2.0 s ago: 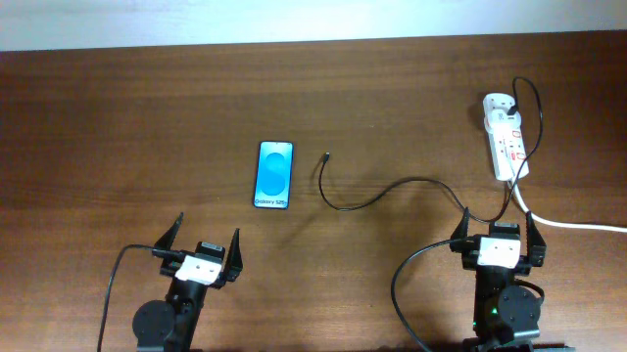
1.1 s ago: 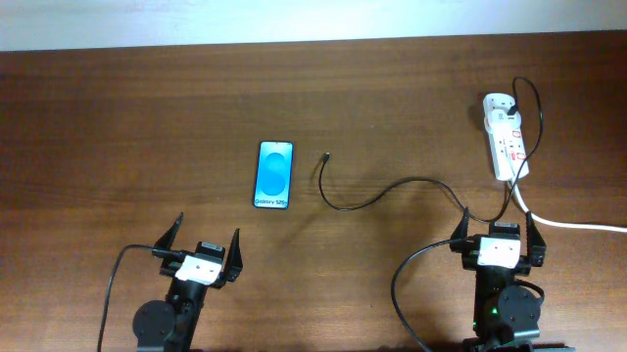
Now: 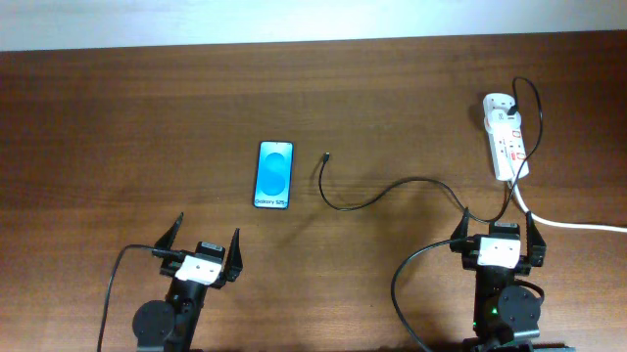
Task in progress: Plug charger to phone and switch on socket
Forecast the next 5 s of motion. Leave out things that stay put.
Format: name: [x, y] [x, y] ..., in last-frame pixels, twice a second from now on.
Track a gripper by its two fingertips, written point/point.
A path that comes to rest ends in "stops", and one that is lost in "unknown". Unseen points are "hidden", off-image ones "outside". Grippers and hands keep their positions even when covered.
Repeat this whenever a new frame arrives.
robot's left gripper: [182, 216]/[235, 231] [182, 216]/[235, 231] [182, 216]/[235, 231] [182, 216]/[235, 231] [182, 216]/[235, 231] [189, 213]/[241, 231] [185, 179]/[239, 202] [213, 93]/[258, 114] [226, 118]/[272, 120] [253, 169]/[295, 164] [254, 175]/[291, 175]
robot's right gripper: [469, 209]/[526, 213] [469, 209]/[526, 213] [469, 209]/[526, 213] [469, 209]/[526, 213] [469, 209]/[526, 213] [452, 204]/[510, 201] [455, 196]/[520, 185] [413, 123]/[464, 96] [402, 126]/[446, 108] [400, 133]/[443, 117] [399, 134]/[442, 118]

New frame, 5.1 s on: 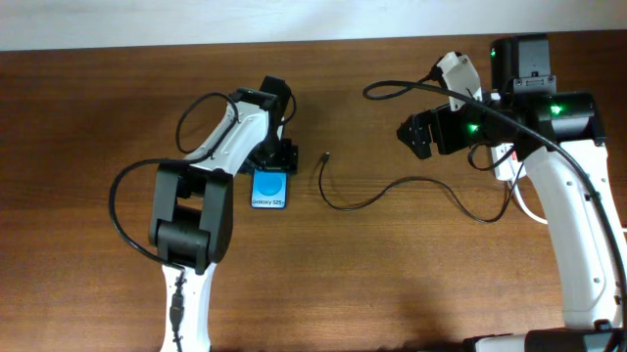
blue-screen smartphone: [270, 175] [273, 175] [279, 167] [282, 154] [285, 141] [298, 139] [300, 140] [308, 148] [393, 121] [418, 92] [382, 76]
robot's left gripper: [255, 175]/[290, 176] [260, 180]/[293, 179] [264, 168]/[298, 166] [269, 163]/[287, 131] [291, 127]/[291, 86] [292, 156]/[303, 122] [296, 156]/[307, 123] [302, 156]/[312, 122] [314, 118]/[314, 118] [315, 127]/[315, 127] [326, 92]/[326, 86]
robot's right gripper: [399, 134]/[442, 118] [399, 134]/[442, 118] [399, 134]/[442, 118] [399, 134]/[442, 118] [399, 132]/[443, 118] [320, 124]/[350, 126] [303, 131]/[323, 135] [309, 134]/[316, 135] [379, 108]/[379, 108] [457, 135]/[457, 135] [397, 77]/[397, 78]

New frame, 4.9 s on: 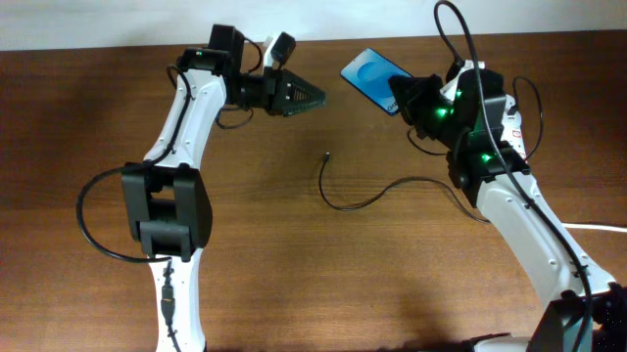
blue-screen smartphone: [378, 81] [392, 60] [379, 56] [363, 63] [296, 86] [286, 85] [285, 84] [288, 86] [294, 88] [297, 88] [298, 89]
black charger cable: [446, 186] [446, 186] [446, 186] [446, 186] [446, 186] [446, 186] [447, 185] [458, 179] [439, 178] [422, 179] [419, 178]
robot's left gripper: [323, 100]/[323, 95] [366, 50]/[369, 37] [382, 35]/[384, 25] [367, 47]/[367, 46] [302, 66]/[302, 65] [293, 65]/[293, 64] [293, 65]/[293, 64] [293, 65]/[293, 64] [315, 71]/[315, 70] [308, 68]/[308, 67] [309, 68]/[309, 68]
robot's right gripper: [394, 81]/[394, 82] [407, 54]/[407, 54] [388, 59]/[388, 59] [398, 55]/[400, 73] [354, 131]/[366, 140] [330, 148]/[339, 154] [314, 160]/[321, 165] [344, 148]/[344, 148] [346, 139]/[347, 139] [301, 151]/[301, 151] [302, 152]/[302, 152]

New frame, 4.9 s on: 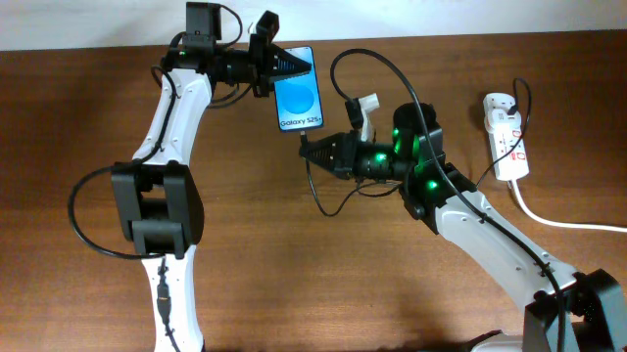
blue-screen smartphone: [298, 89] [301, 90] [299, 88] [300, 88] [301, 88] [302, 88] [304, 89] [305, 89] [313, 91] [321, 91] [325, 91]
black charger cable: [419, 178] [419, 178] [420, 177] [422, 177] [423, 177] [424, 177] [422, 177] [423, 177] [427, 178] [430, 180] [432, 181]
robot's left gripper: [309, 68]/[309, 68] [313, 70]/[313, 69] [311, 69]/[311, 68] [311, 68]/[311, 67] [315, 69]/[315, 68] [314, 68]/[314, 67] [314, 68]/[314, 68] [317, 69]/[317, 68] [326, 71]/[326, 71] [332, 72]/[332, 72] [338, 73]/[338, 72]
robot's right gripper: [302, 152]/[302, 152] [302, 150]/[302, 150] [304, 147]/[304, 147] [304, 148]/[304, 148] [304, 148]/[304, 148] [311, 147]/[311, 147] [305, 150]/[305, 150] [309, 148]/[309, 148] [317, 146]/[317, 146] [325, 145]/[325, 145] [330, 146]/[330, 146]

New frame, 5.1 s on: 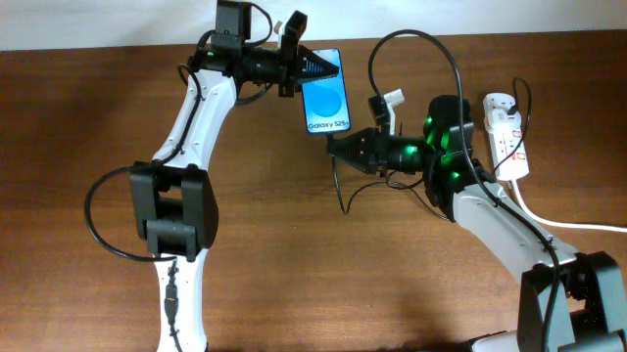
blue-screen smartphone: [325, 91] [316, 117] [307, 143] [303, 160] [301, 172] stops
black charger cable: [432, 181] [432, 185] [433, 189] [432, 192] stops
robot's left gripper: [338, 73]/[338, 72] [318, 66]/[318, 66] [302, 130]/[303, 129] [308, 144]/[309, 143] [295, 161]/[311, 154] [269, 146]/[294, 138] [237, 76]/[286, 80] stops
robot's right gripper: [330, 146]/[330, 146] [341, 135]/[347, 141] [392, 131]/[417, 134] [394, 134]/[420, 137] [394, 136]/[421, 139] [391, 136]/[424, 139] [585, 99]/outside [584, 113]/[610, 137] [533, 126]/[559, 149] [519, 132]/[544, 154] [515, 136]/[542, 156]

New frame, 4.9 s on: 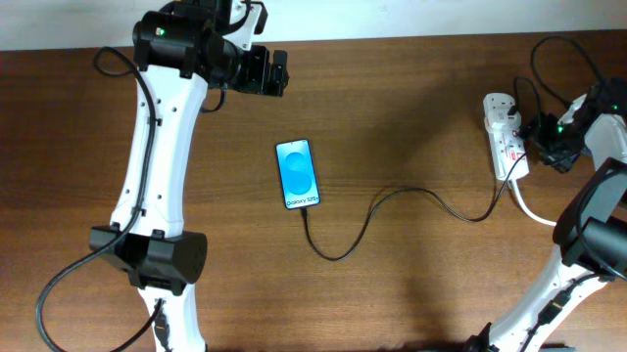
robot's left gripper: [236, 76]/[286, 80] [236, 76]/[286, 80] [236, 76]/[286, 80] [236, 76]/[286, 80] [236, 76]/[286, 80] [236, 76]/[286, 80] [235, 76]/[285, 80] [235, 76]/[285, 80] [235, 76]/[285, 80] [229, 77]/[280, 81] [202, 130]/[255, 143]
robot's right gripper: [516, 136]/[542, 157] [517, 132]/[548, 145] [514, 134]/[543, 149] [581, 53]/outside [399, 104]/[453, 85] [418, 74]/[479, 50] [416, 183]/[465, 161] [414, 210]/[463, 189] [420, 222]/[471, 205] stops

